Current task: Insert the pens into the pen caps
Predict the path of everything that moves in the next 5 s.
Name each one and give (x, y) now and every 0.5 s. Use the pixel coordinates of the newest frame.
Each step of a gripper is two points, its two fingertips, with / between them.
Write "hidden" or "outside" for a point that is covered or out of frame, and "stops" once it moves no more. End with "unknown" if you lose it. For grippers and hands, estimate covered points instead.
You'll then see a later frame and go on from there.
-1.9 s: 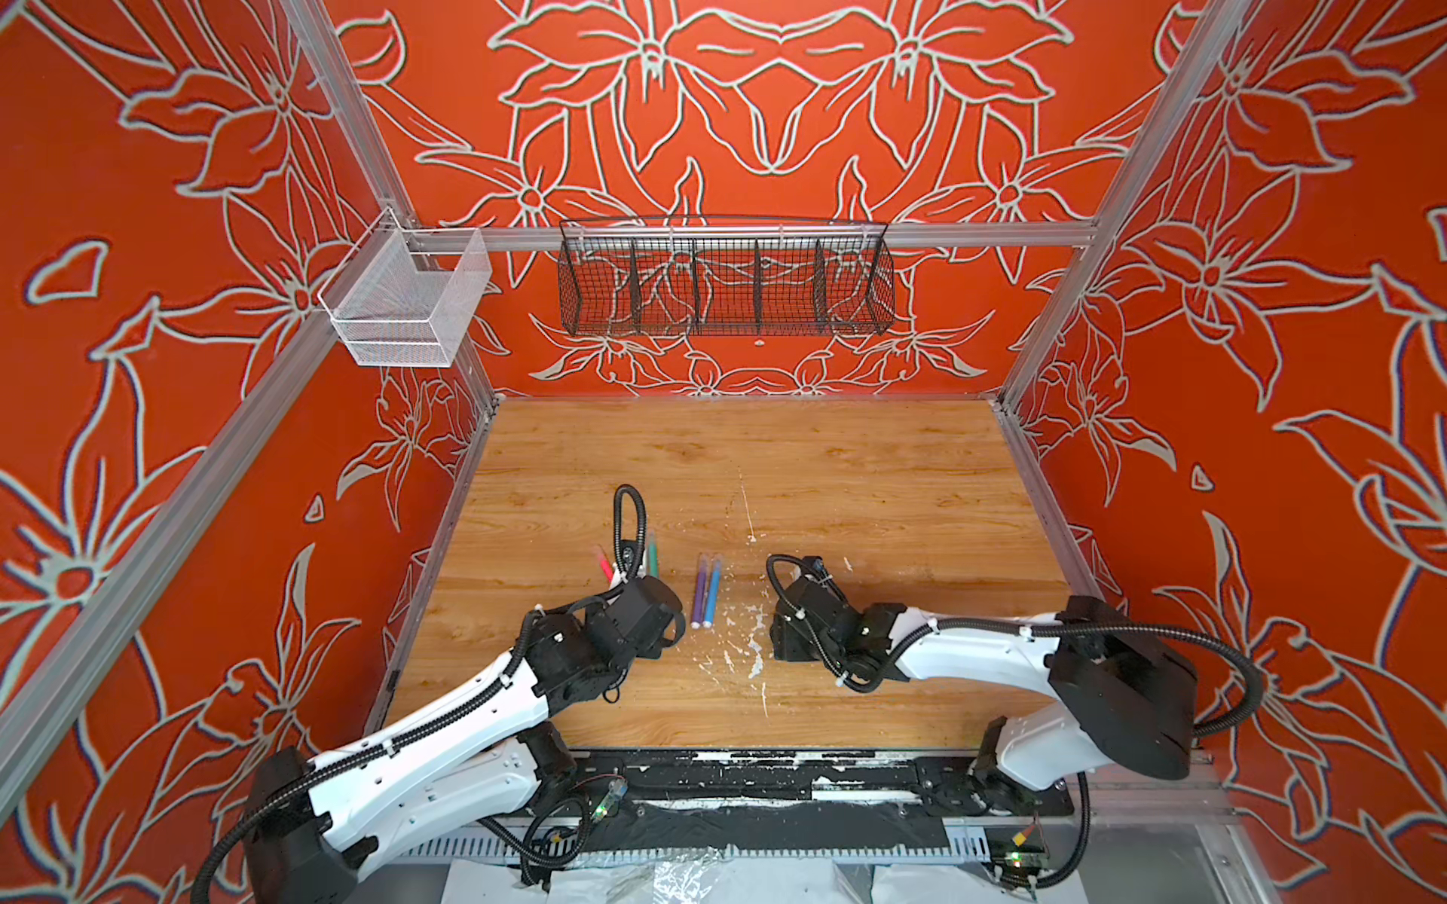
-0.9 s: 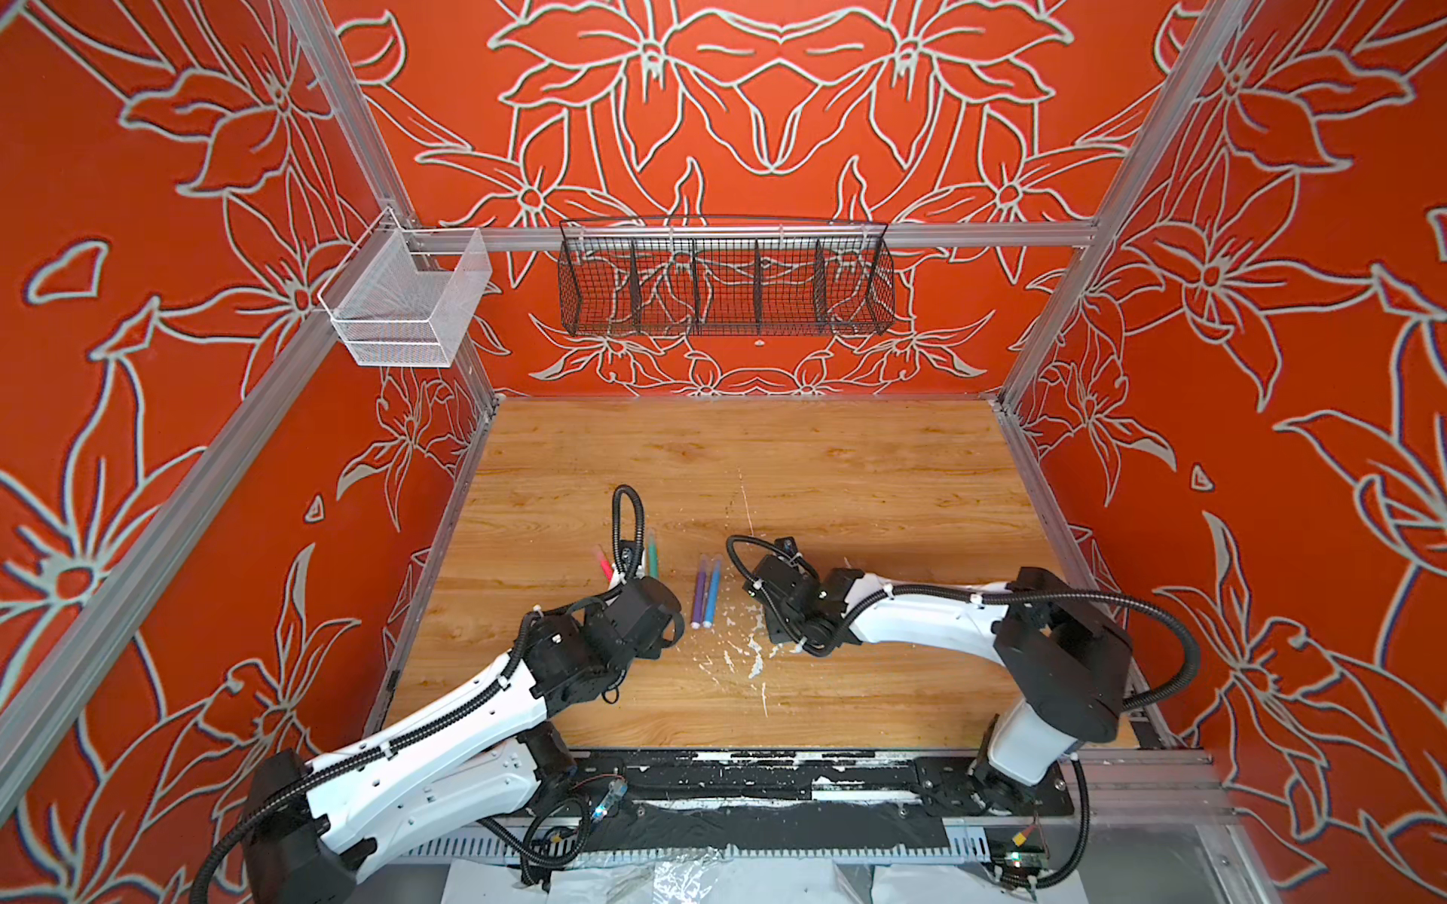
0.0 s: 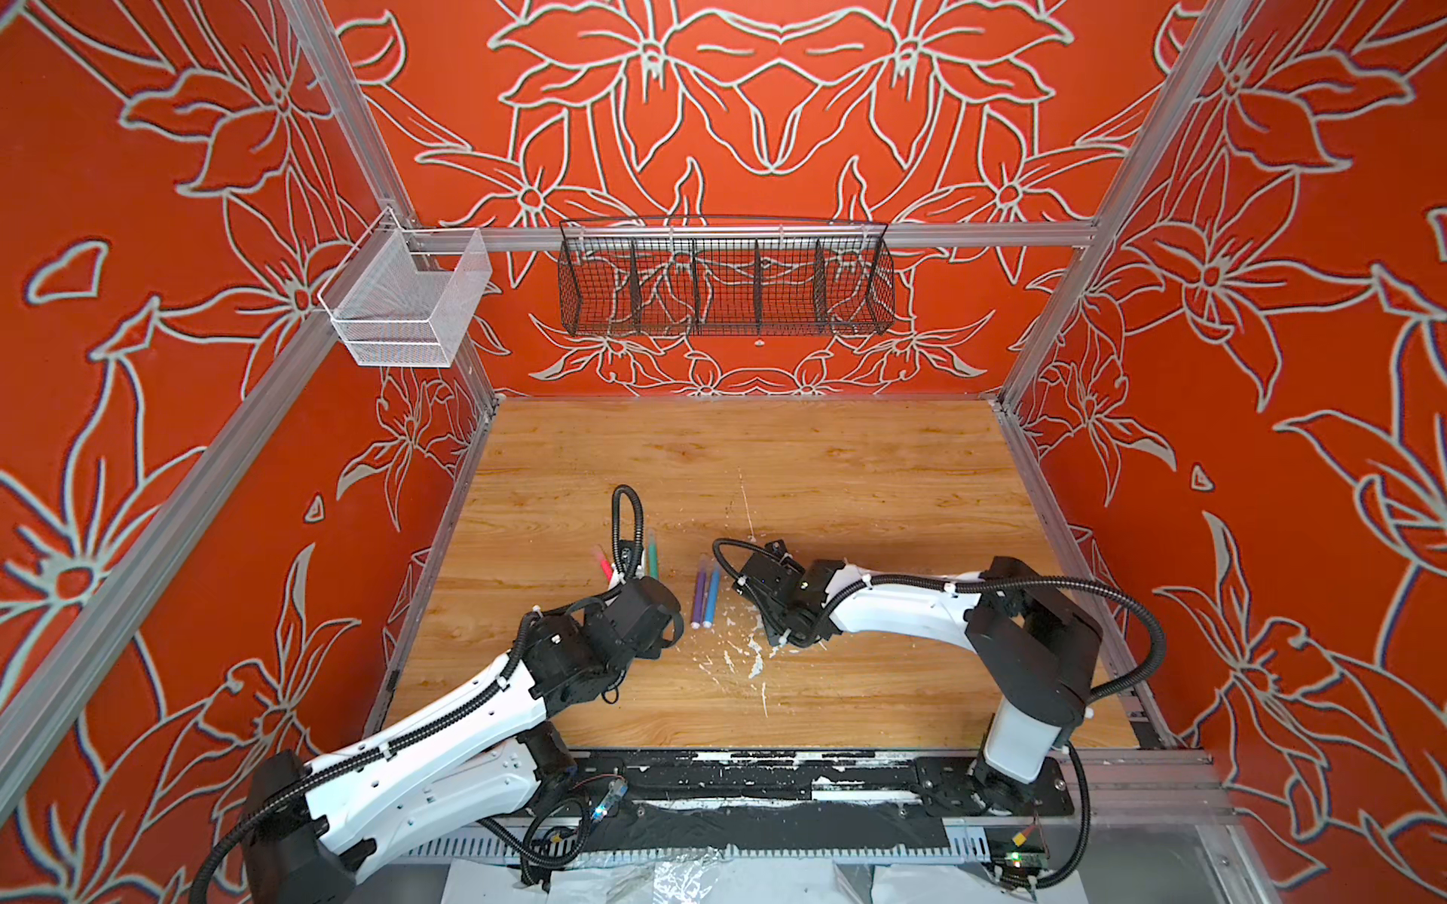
orange pen: hidden hidden (692, 590) (737, 606) (772, 610) (774, 603) (773, 598) stops
translucent pen cap: (780, 642) (783, 639) hidden hidden hidden hidden hidden hidden hidden (782, 556) (785, 555)
left gripper: (649, 619)/(667, 624) (652, 619)/(665, 622) (671, 611)/(682, 615) (726, 622)/(739, 628) (761, 626)/(776, 633) (764, 619)/(780, 624) (763, 614)/(779, 619) stops
right gripper: (775, 635)/(789, 640) (777, 633)/(789, 638) (790, 621)/(800, 625) (813, 568)/(817, 575) (808, 535)/(807, 544) (791, 537)/(789, 546) (784, 546)/(782, 555) (781, 553)/(779, 562) (778, 559)/(776, 568) (775, 565)/(773, 574) (803, 559)/(792, 567)

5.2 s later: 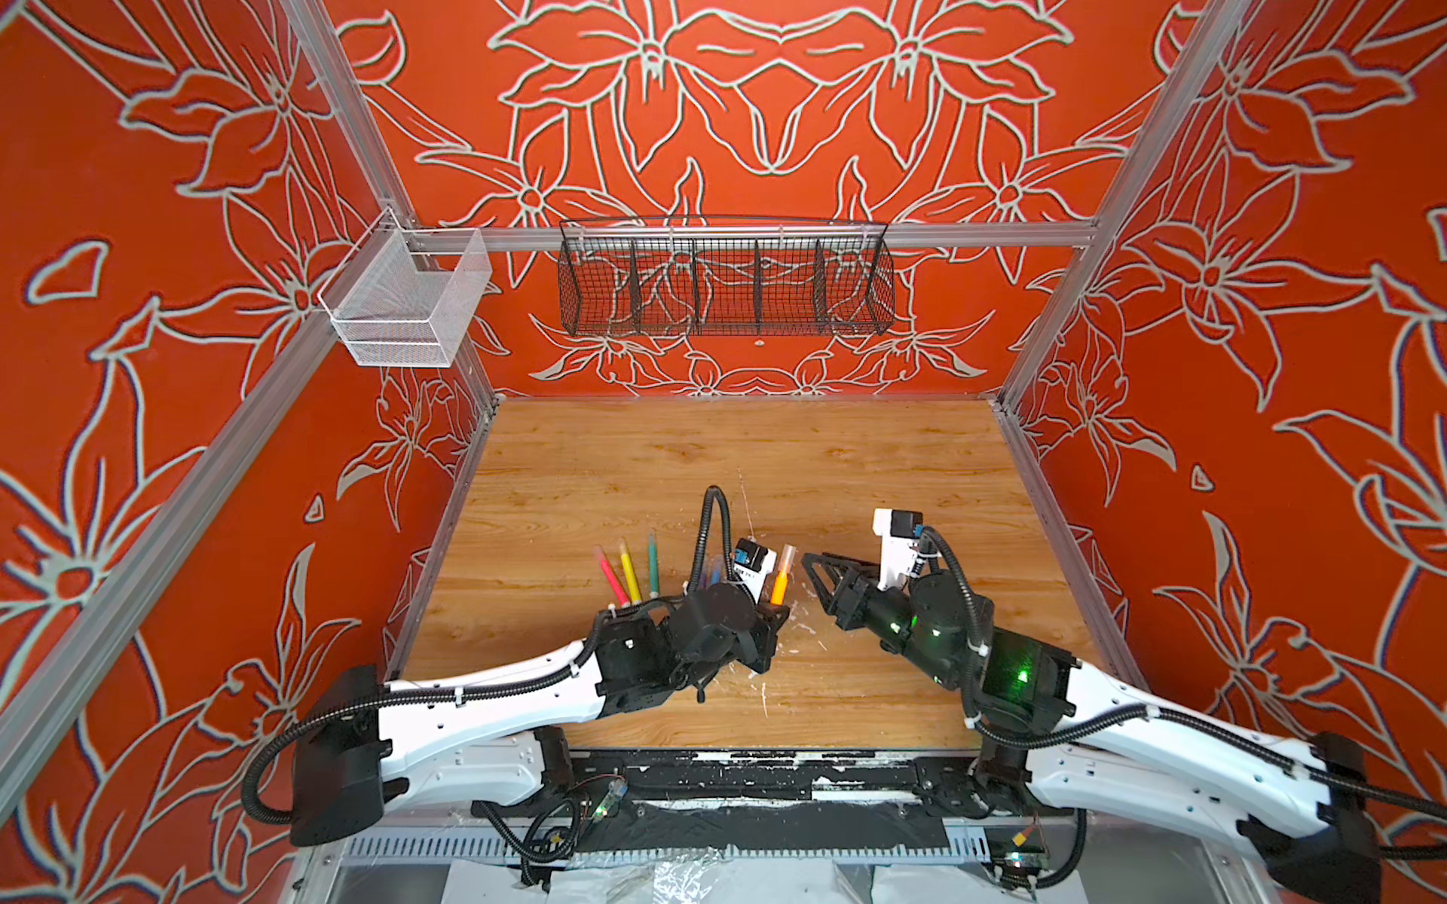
right gripper: (818, 554)/(803, 560) (816, 522)/(814, 536) (789, 527)/(789, 540) (787, 536)/(785, 545) (785, 547)/(785, 560) (816, 538)/(798, 545) (825, 538)/(807, 545) (805, 539)/(797, 551) (785, 540)/(787, 558) stops

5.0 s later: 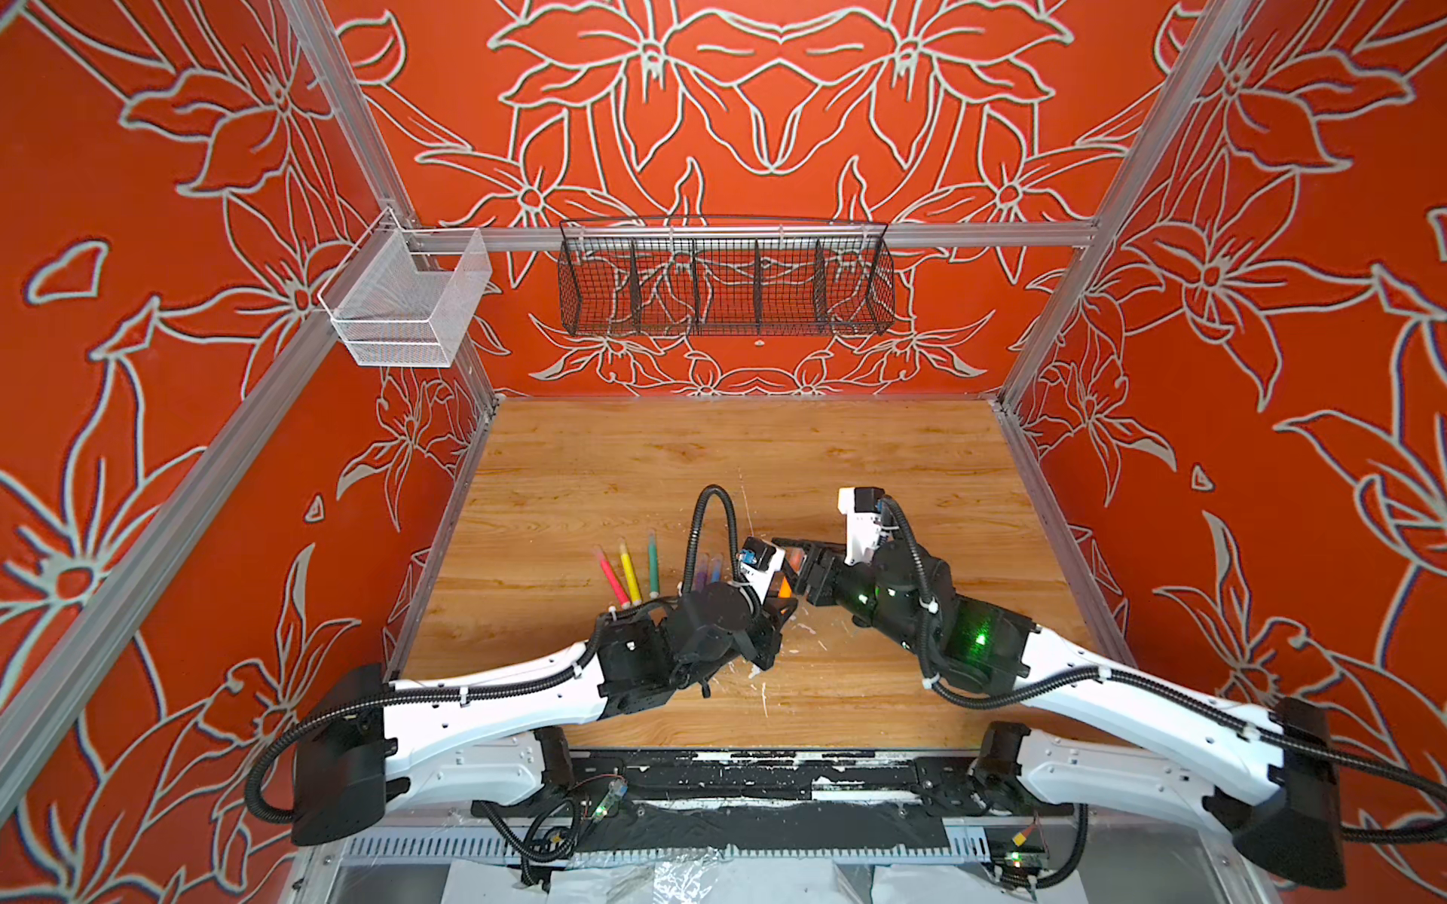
orange pen: (785, 588) (786, 588) (787, 588) (786, 586) (780, 577) (775, 567) (760, 566) (745, 556) (753, 579) hidden hidden
translucent pen cap: (794, 558) (794, 560) (794, 560) (793, 557) (790, 550) (787, 540) (776, 539) (751, 527) hidden hidden hidden
left gripper: (775, 599)/(791, 606) (777, 599)/(793, 606) (778, 599)/(794, 606) (777, 597)/(792, 603) (771, 587)/(786, 593) (764, 579)/(780, 585) (747, 578)/(763, 584) (735, 568)/(750, 574) (746, 583)/(760, 588) (751, 596)/(765, 599) (748, 601)/(764, 603)
right gripper: (780, 538)/(785, 565) (777, 535)/(785, 565) (777, 533)/(786, 563) (780, 529)/(789, 558) (779, 519)/(787, 548) (775, 513)/(782, 540) (772, 521)/(779, 551) (800, 542)/(806, 581) (875, 542)/(882, 594) (875, 547)/(882, 599) (904, 540)/(909, 599)

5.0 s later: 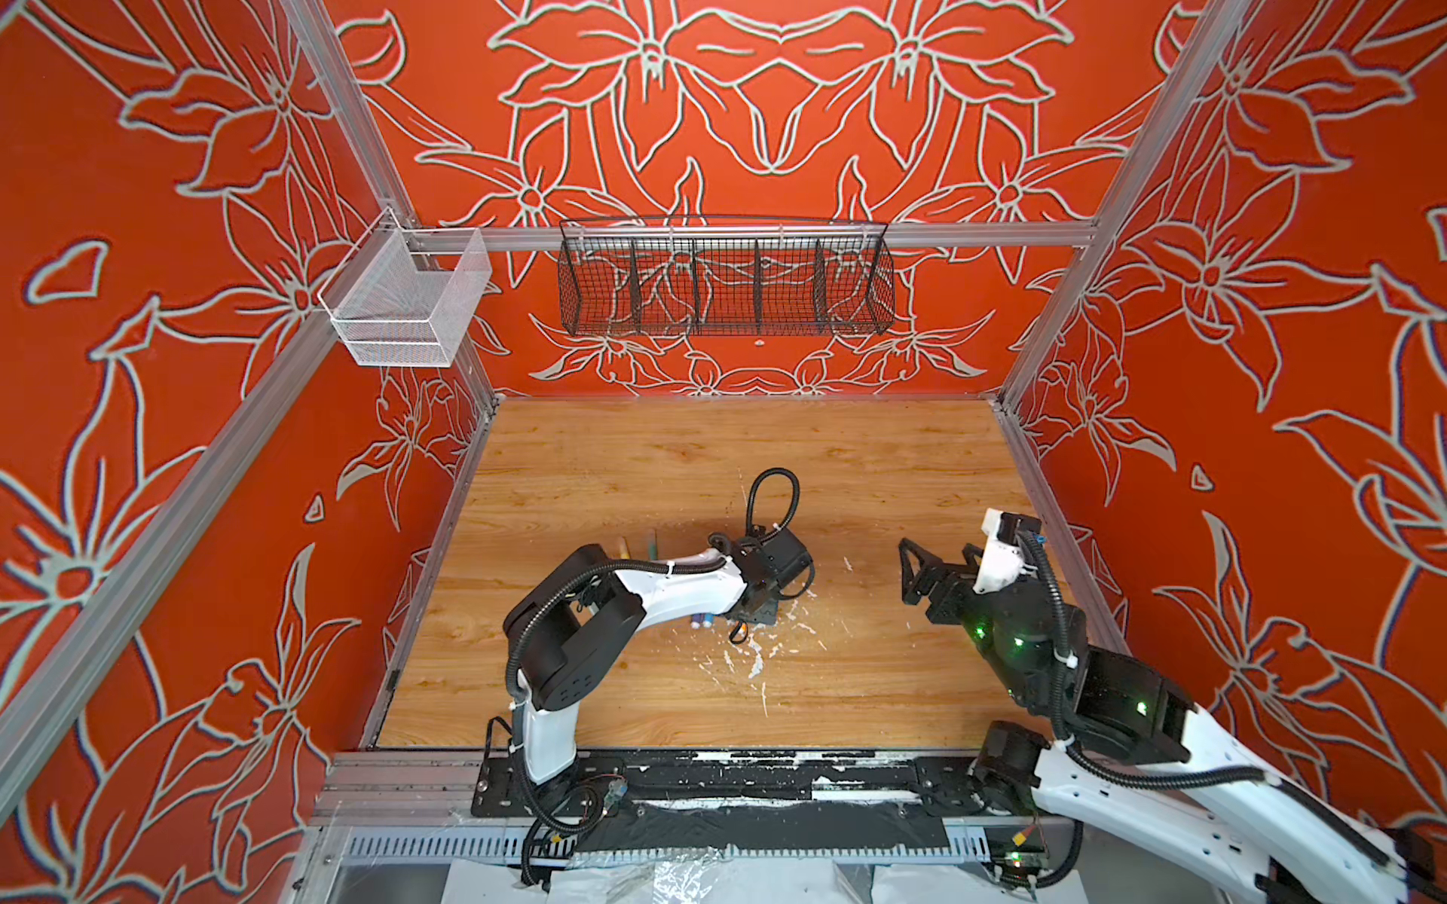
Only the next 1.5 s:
left gripper: (748, 601)/(764, 603) (738, 574)/(761, 577) (695, 539)/(717, 539) (618, 543)/(639, 541)
right gripper: (904, 540)/(909, 599) (871, 519)/(875, 572) (873, 513)/(876, 556) (877, 524)/(885, 558)

